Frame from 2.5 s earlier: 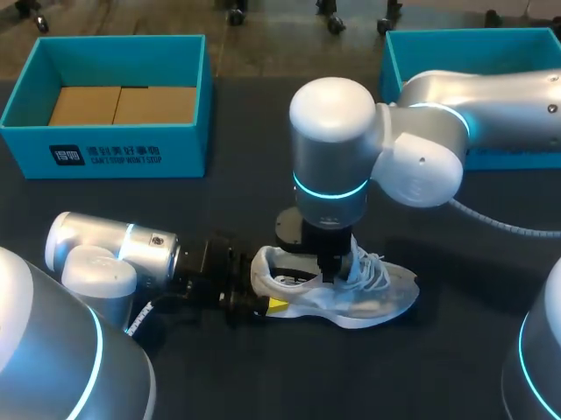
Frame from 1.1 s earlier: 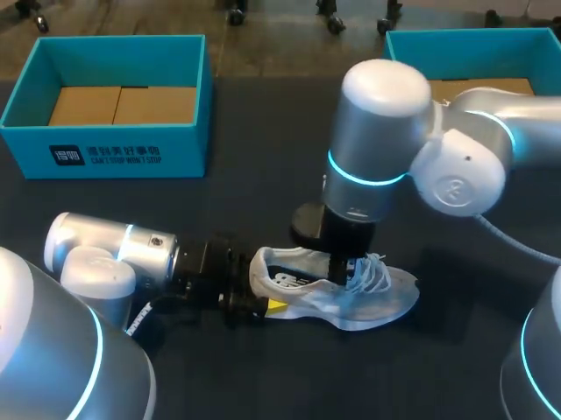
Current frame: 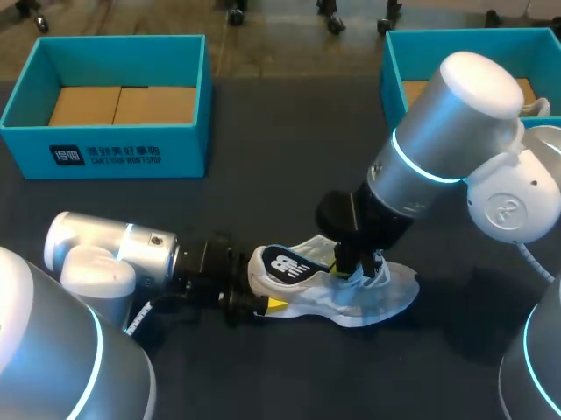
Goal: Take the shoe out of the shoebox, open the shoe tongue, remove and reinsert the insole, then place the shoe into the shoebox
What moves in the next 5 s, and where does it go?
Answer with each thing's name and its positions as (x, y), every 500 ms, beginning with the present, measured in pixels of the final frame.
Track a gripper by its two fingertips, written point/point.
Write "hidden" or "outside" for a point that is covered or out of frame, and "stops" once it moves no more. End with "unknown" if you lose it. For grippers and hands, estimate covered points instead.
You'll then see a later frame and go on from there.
black insole with white logo: (329, 283) (328, 283) (328, 283) (327, 282) (324, 287) (319, 283) (314, 278) stops
robot's right gripper: (334, 274)/(334, 274) (328, 282)/(326, 267) (321, 281)/(320, 268) (313, 273)/(313, 272) (314, 278)/(314, 277) (289, 268)/(288, 267) (294, 276)/(285, 260) (297, 278)/(293, 262) (291, 277)/(289, 260) (293, 279)/(289, 260) (297, 274)/(293, 264)

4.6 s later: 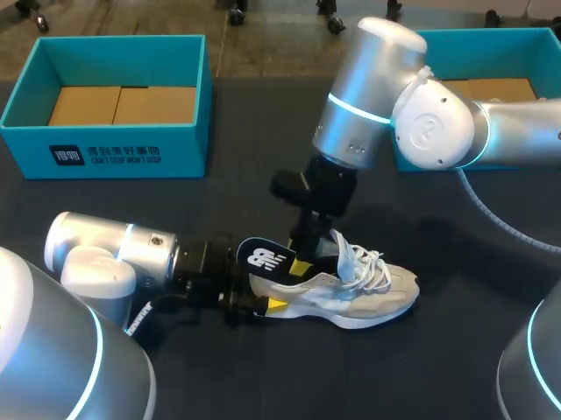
black insole with white logo: (312, 275) (312, 275) (312, 275) (312, 275) (310, 272) (302, 264) (293, 248) (296, 225) (290, 182) (308, 163) (323, 136)
robot's right gripper: (295, 276)/(291, 260) (295, 274)/(292, 264) (292, 273)/(289, 265) (289, 276)/(286, 270) (288, 272)/(287, 272) (283, 265)/(282, 264) (274, 234)/(273, 233) (280, 226)/(280, 225) (279, 170)/(278, 170) (282, 158)/(281, 158) (307, 125)/(307, 125)

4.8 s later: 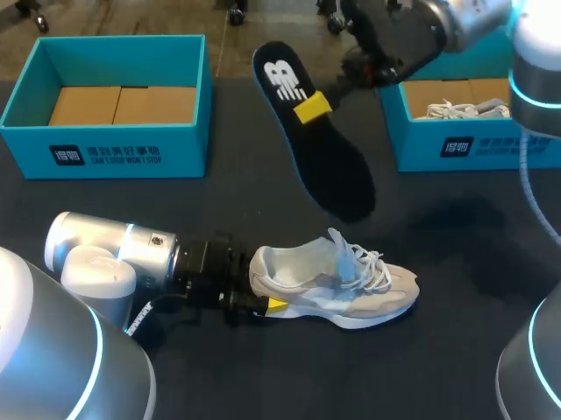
black insole with white logo: (316, 134) (332, 140) (347, 120) (350, 115) (376, 133) (393, 143) (409, 153) stops
robot's left gripper: (289, 271)/(287, 304) (289, 271)/(287, 304) (289, 271)/(287, 304) (289, 271)/(287, 304) (289, 271)/(287, 304) (289, 271)/(287, 304) (289, 271)/(287, 304) (289, 272)/(286, 308) (279, 270)/(275, 308) (259, 269)/(256, 307) (252, 267)/(250, 305)
robot's right gripper: (297, 119)/(297, 119) (312, 124)/(312, 124) (331, 97)/(330, 97) (333, 91)/(332, 91) (365, 107)/(364, 107) (375, 113)/(375, 113) (402, 127)/(402, 127) stops

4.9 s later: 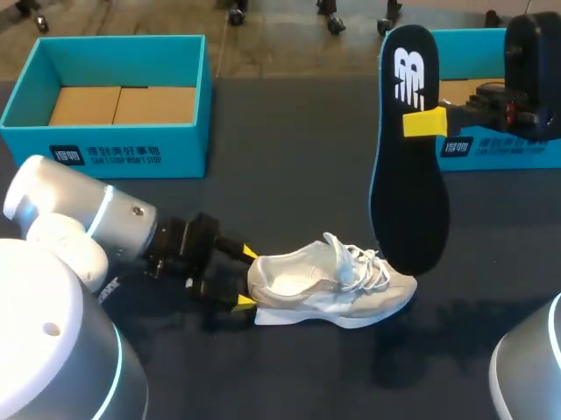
robot's left gripper: (256, 265)/(253, 304) (247, 261)/(249, 295) (250, 259)/(250, 295) (255, 254)/(246, 293) (259, 254)/(254, 298) (271, 240)/(268, 284) (292, 226)/(291, 268) (301, 239)/(302, 277) (304, 255)/(304, 271) (311, 258)/(311, 260) (311, 243)/(309, 245)

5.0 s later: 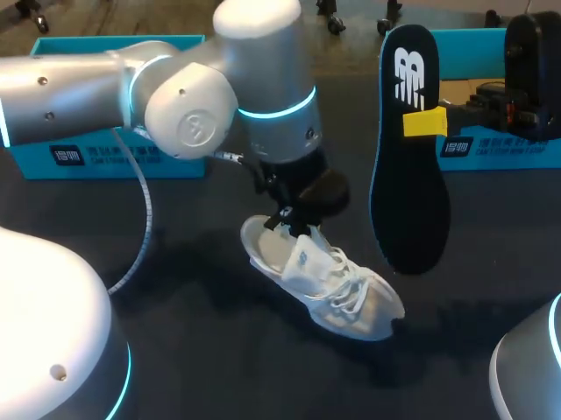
beige and white sneaker: (322, 278) (304, 285) (283, 291) (288, 304) (295, 311) stops
black insole with white logo: (409, 153) (409, 153) (409, 153) (409, 153) (409, 153) (409, 153) (409, 153) (409, 153) (409, 153) (409, 153) (413, 141)
robot's left gripper: (311, 243)/(309, 245) (303, 249)/(301, 250) (296, 257)/(293, 258) (301, 272)/(297, 272) (310, 281)/(306, 281) (323, 287)/(312, 288) (348, 255)/(301, 266) (337, 209)/(292, 234) (330, 185)/(293, 215) (319, 159)/(296, 197) (307, 141)/(295, 183)
robot's right gripper: (403, 127)/(402, 126) (403, 127)/(402, 126) (403, 127)/(402, 126) (403, 127)/(402, 126) (402, 127)/(402, 126) (403, 127)/(402, 126) (403, 127)/(402, 126) (403, 127)/(402, 126) (403, 127)/(402, 126) (403, 127)/(402, 126) (411, 111)/(410, 111)

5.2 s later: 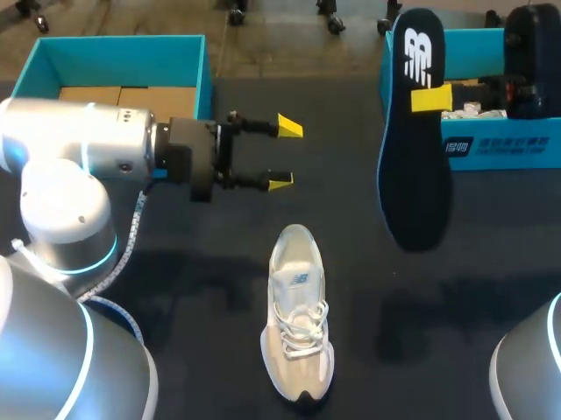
black insole with white logo: (415, 133) (413, 127) (411, 120) (405, 115) (392, 110) (383, 109) (360, 122) (351, 130) (344, 135) (337, 141) (338, 138)
robot's left gripper: (301, 136)/(292, 178) (294, 129)/(290, 172) (294, 129)/(290, 172) (294, 129)/(290, 172) (294, 129)/(289, 172) (294, 126)/(290, 170) (297, 115)/(295, 159) (296, 111)/(298, 154) (319, 117)/(316, 156) (328, 120)/(323, 146) (331, 124)/(328, 138)
robot's right gripper: (410, 104)/(410, 104) (399, 93)/(398, 93) (405, 81)/(404, 82) (401, 77)/(401, 78) (394, 71)/(394, 72) (384, 72)/(383, 73) (354, 90)/(354, 91) (348, 97)/(348, 98) (332, 106)/(332, 108) stops

